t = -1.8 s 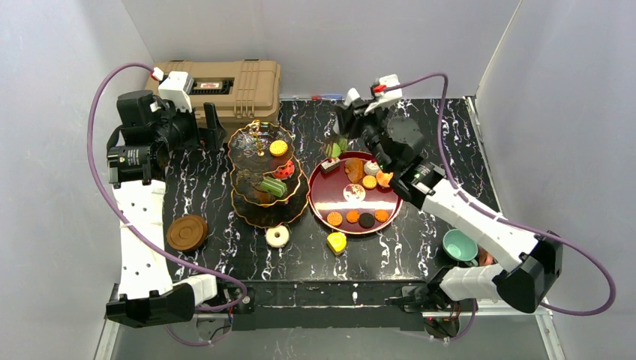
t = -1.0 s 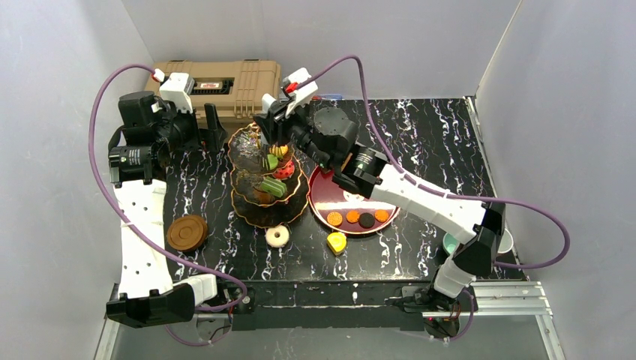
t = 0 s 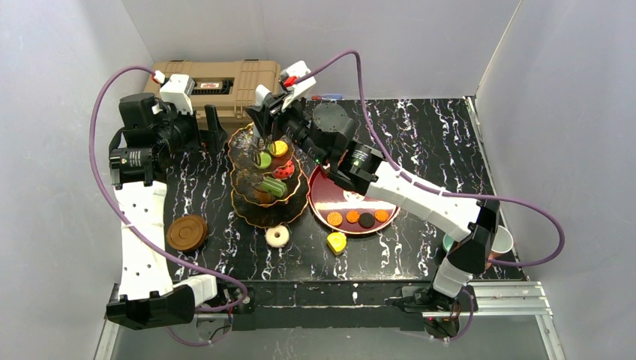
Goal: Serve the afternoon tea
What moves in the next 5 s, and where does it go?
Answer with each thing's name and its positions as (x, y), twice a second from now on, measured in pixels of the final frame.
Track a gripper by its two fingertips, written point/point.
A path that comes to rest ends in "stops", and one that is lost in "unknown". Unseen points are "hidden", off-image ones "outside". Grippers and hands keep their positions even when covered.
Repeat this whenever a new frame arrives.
yellow-orange round biscuit: (334, 218) (334, 218) (334, 218) (334, 218) (334, 218) (334, 218) (334, 218) (335, 218) (336, 218) (331, 197) (299, 157)
metal serving tongs: (263, 125) (295, 134) (326, 143) (349, 174) (351, 189) (344, 188) (335, 187) (336, 189) (338, 193) (334, 173) (305, 129)
robot's right gripper: (246, 108)/(261, 100) (254, 110)/(264, 104) (311, 104)/(322, 99) (342, 162)/(352, 157) (343, 179)/(355, 175) (334, 170)/(347, 165) (326, 170)/(339, 166) (328, 174)/(341, 170) (329, 178)/(340, 174) (329, 171)/(340, 166) (298, 96)/(311, 90)

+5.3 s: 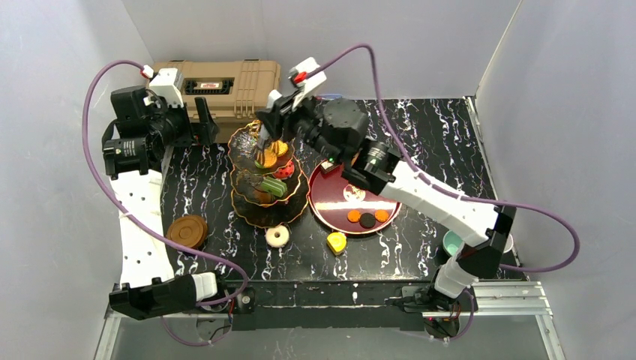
yellow-orange round biscuit: (267, 157) (255, 159) (249, 157) stops
metal serving tongs: (269, 127) (255, 130) (248, 129) (251, 132) (279, 136) (337, 164) (349, 178) (354, 185) (354, 186) (355, 189) (359, 192)
robot's right gripper: (256, 112)/(269, 104) (237, 115)/(250, 106) (233, 113)/(246, 105) (232, 114)/(247, 105) (259, 115)/(270, 108) (329, 158)/(339, 153) (343, 168)/(353, 164) (343, 162)/(354, 159) (346, 166)/(358, 162) (345, 173)/(358, 168) (351, 177)/(364, 172)

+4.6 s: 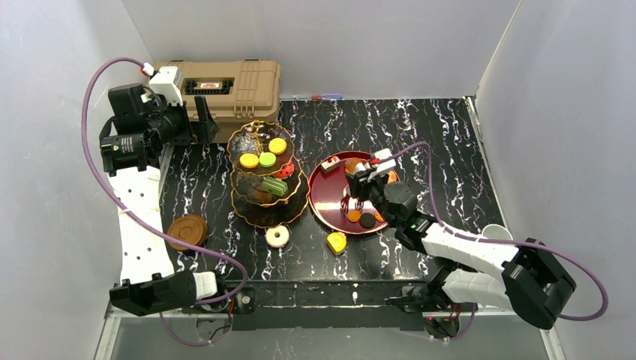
orange round cookie: (354, 215) (355, 215) (355, 215) (349, 200) (308, 133) (283, 128) (267, 128) (266, 132) (265, 136) stops
metal serving tongs: (356, 190) (360, 193) (360, 194) (352, 178) (317, 111) (287, 101) (273, 100) (280, 99) (288, 99) (322, 136) (366, 188)
robot's right gripper: (347, 174)/(360, 169) (351, 181)/(363, 176) (351, 182)/(362, 177) (341, 164)/(352, 159) (304, 88)/(316, 82) (274, 85)/(286, 78) (258, 89)/(269, 82) (255, 89)/(268, 81) (268, 83)/(280, 76) (337, 123)/(350, 117) (367, 182)/(378, 179)

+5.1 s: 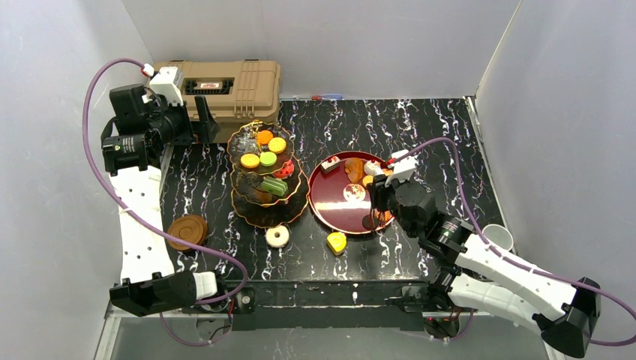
black round cookie: (370, 222) (370, 222) (370, 222) (369, 222) (364, 224) (360, 225) (359, 225) (358, 225) (353, 225) stops
metal serving tongs: (378, 202) (374, 198) (373, 197) (372, 196) (369, 199) (364, 200) (362, 200) (360, 201) (359, 204) (357, 198) (350, 182)
robot's right gripper: (368, 184)/(379, 181) (363, 179)/(375, 176) (363, 180)/(379, 176) (362, 181)/(376, 178) (361, 186)/(374, 182) (356, 187)/(368, 182) (351, 187)/(364, 182) (351, 191)/(364, 185) (351, 195)/(362, 190) (352, 194)/(362, 189) (334, 170)/(345, 164)

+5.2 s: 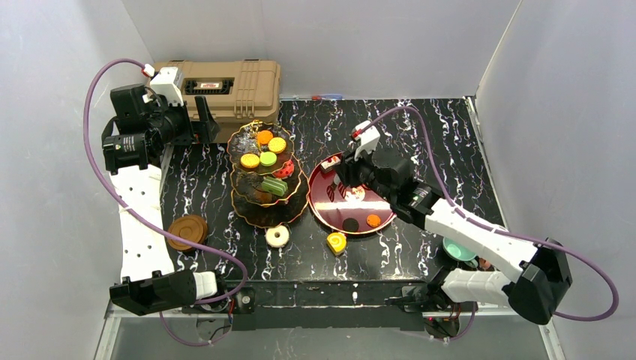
metal serving tongs: (345, 170) (343, 171) (334, 158) (325, 145) (332, 146) (339, 146) (338, 140) (342, 142) (337, 147) (333, 151) (333, 153)
robot's right gripper: (334, 166)/(344, 161) (334, 162)/(345, 157) (320, 135)/(331, 132) (313, 125)/(324, 123) (324, 132)/(335, 130) (330, 135)/(340, 132) (332, 125)/(343, 124) (340, 128)/(351, 128) (335, 135)/(349, 135) (332, 136)/(346, 136) (334, 135)/(344, 135)

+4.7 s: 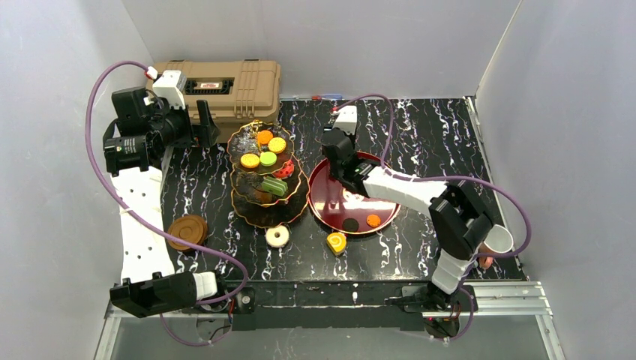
chocolate cake slice: hidden hidden hidden (311, 197) (307, 196) (303, 196) (301, 197) stops
metal serving tongs: (332, 152) (335, 154) (327, 163) (319, 172) (312, 177) (314, 176) (340, 169) (366, 163) (386, 158) (392, 159) (392, 159)
robot's right gripper: (331, 137)/(344, 137) (336, 137)/(346, 137) (327, 136)/(337, 132) (314, 165)/(323, 161) (302, 163)/(310, 159) (301, 164)/(311, 160) (312, 158)/(323, 153) (351, 139)/(362, 137) (389, 137)/(401, 136) stops

